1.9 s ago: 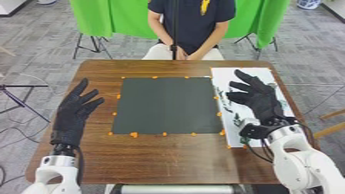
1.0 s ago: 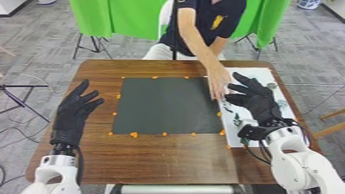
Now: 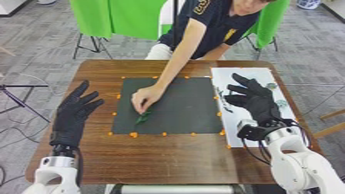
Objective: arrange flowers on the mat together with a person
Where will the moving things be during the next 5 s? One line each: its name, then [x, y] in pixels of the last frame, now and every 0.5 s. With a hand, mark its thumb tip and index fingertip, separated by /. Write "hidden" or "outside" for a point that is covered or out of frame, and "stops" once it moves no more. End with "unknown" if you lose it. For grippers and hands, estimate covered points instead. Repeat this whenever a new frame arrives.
thin branched green stem: hidden hidden hidden hidden [284, 131] [284, 131] [284, 131] [284, 131] [282, 131] [261, 108] [207, 110]
left black-gloved robot hand: [101, 102]/[103, 101] [101, 102]/[103, 101] [100, 102]/[103, 101] [99, 102]/[101, 101] [97, 102]/[99, 101] [95, 103]/[98, 102] [95, 103]/[97, 102] stops
right black-gloved robot hand: [226, 100]/[224, 97] [226, 100]/[224, 96] [226, 99]/[224, 96] [241, 97]/[235, 93] [279, 100]/[275, 90] [313, 121]/[301, 112] [302, 137]/[287, 131] [295, 139]/[283, 136] [291, 138]/[286, 133] [275, 116]/[268, 110] [219, 113]/[212, 109]
human hand on the left: [145, 109]/[141, 113] [181, 80]/[180, 81] [216, 51]/[219, 48] [202, 49]/[202, 50] [183, 56]/[180, 60] [183, 57]/[181, 61] [178, 57]/[176, 61] stops

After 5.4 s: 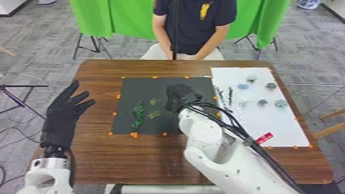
thin branched green stem: [164, 112] [162, 113] [160, 115] [159, 116] stops
right black-gloved robot hand: [175, 110]/[167, 107] [170, 114]/[162, 110] [166, 117]/[157, 113] [164, 121]/[155, 116] [164, 123]/[156, 118] [165, 124]/[157, 120] [165, 125]/[155, 120] [164, 123]/[151, 118] [179, 108]/[170, 99] [230, 97]/[223, 92] [234, 97]/[231, 92]
human hand on the left: [178, 57]/[176, 61] [178, 57]/[176, 61] [178, 57]/[176, 61] [178, 57]/[176, 61] [178, 57]/[176, 61] [178, 57]/[176, 61] [178, 57]/[176, 61] [178, 57]/[176, 61] [178, 57]/[176, 61] [179, 57]/[177, 61] [204, 57]/[208, 57]

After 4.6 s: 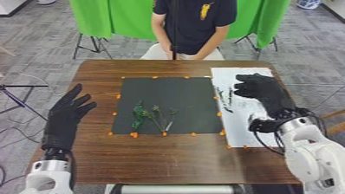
dark green V-shaped stem: [225, 100] [225, 100] [206, 111] [192, 118] stops
white flower: [244, 104] hidden hidden hidden hidden hidden hidden [244, 104] [244, 104] [243, 104] [195, 99]
left black-gloved robot hand: [94, 106]/[96, 104] [94, 105]/[96, 103] [94, 105]/[96, 103] [94, 105]/[96, 103] [94, 106]/[96, 104] [94, 106]/[96, 104] [94, 105]/[96, 103] [94, 104]/[96, 102] [94, 102]/[96, 101] [94, 102]/[96, 100] [88, 101]/[90, 99]
right black-gloved robot hand: [240, 95]/[234, 92] [232, 98]/[230, 92] [228, 102]/[226, 97] [225, 105]/[223, 101] [228, 107]/[225, 103] [235, 109]/[230, 104] [244, 108]/[234, 104] [251, 108]/[238, 105] [249, 109]/[241, 106] [247, 110]/[241, 106] [201, 104]/[195, 99]
human hand on the left: [180, 57]/[177, 61] [210, 57]/[216, 56] [196, 88]/[200, 89] [186, 108]/[192, 109] [189, 80]/[192, 84] [192, 53]/[190, 58] [188, 55]/[185, 60] [182, 57]/[180, 61] [179, 57]/[177, 61] stops

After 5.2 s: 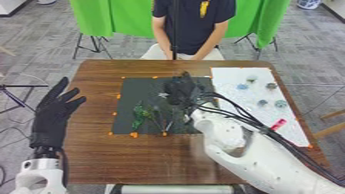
white flower: [164, 95] [121, 108] [120, 119] [125, 124] stops
left black-gloved robot hand: [84, 100]/[86, 99] [90, 86]/[92, 83] [96, 78]/[98, 77] [95, 83]/[97, 81] [91, 90]/[93, 88] [86, 98]/[88, 96] [86, 103]/[89, 102] [89, 104]/[91, 103] stops
right black-gloved robot hand: [170, 101]/[164, 94] [125, 110]/[118, 102] [122, 117]/[114, 107] [123, 118]/[116, 107] [136, 110]/[130, 98] [202, 77]/[200, 68] [224, 99]/[223, 93] [228, 109]/[226, 105] [227, 111]/[225, 107] stops
human hand on the left: [178, 57]/[176, 61] [178, 57]/[176, 61] [178, 57]/[176, 61] [178, 57]/[176, 61] [178, 57]/[176, 61] [178, 57]/[176, 61] [189, 55]/[186, 60] [241, 77]/[246, 78] [262, 93]/[267, 93] [194, 96]/[194, 98] [142, 101]/[137, 102]
human hand on the right: outside outside outside outside outside outside [190, 58]/[187, 61] [187, 59]/[184, 62] [181, 56]/[179, 59] stops

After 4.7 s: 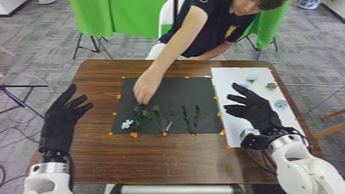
pale teal flower: [280, 103] [280, 103] hidden hidden [280, 103] [280, 103] hidden hidden [266, 99] [202, 84] [164, 98]
right black-gloved robot hand: [226, 111]/[224, 107] [225, 111]/[223, 107] [232, 107]/[231, 99] [238, 103]/[238, 92] [278, 101]/[274, 92] [295, 106]/[282, 98] [289, 111]/[273, 105] [285, 111]/[273, 106] [270, 104]/[263, 99] [206, 88]/[200, 83] [168, 102]/[161, 95]
human hand on the left: [146, 102]/[141, 104] [140, 101]/[135, 101] [159, 78]/[156, 80] [179, 55]/[177, 59] [180, 55]/[178, 60] [182, 57]/[180, 61] [181, 57]/[179, 61] [179, 57]/[177, 61] stops

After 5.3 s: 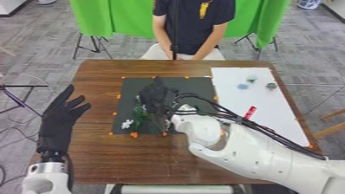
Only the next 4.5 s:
right black-gloved robot hand: [149, 110]/[142, 103] [150, 111]/[143, 105] [149, 112]/[142, 104] [151, 112]/[143, 105] [149, 112]/[140, 102] [148, 104]/[140, 95] [176, 82]/[165, 74] [218, 75]/[218, 65] [226, 91]/[224, 86] [229, 99]/[227, 95]
human hand on the left: [178, 57]/[176, 61] [178, 57]/[176, 61] [178, 57]/[176, 61] [178, 57]/[176, 61] [178, 57]/[176, 61] [178, 57]/[176, 61] [178, 57]/[176, 61] [181, 56]/[180, 60] [197, 55]/[199, 55] [224, 73]/[229, 72]

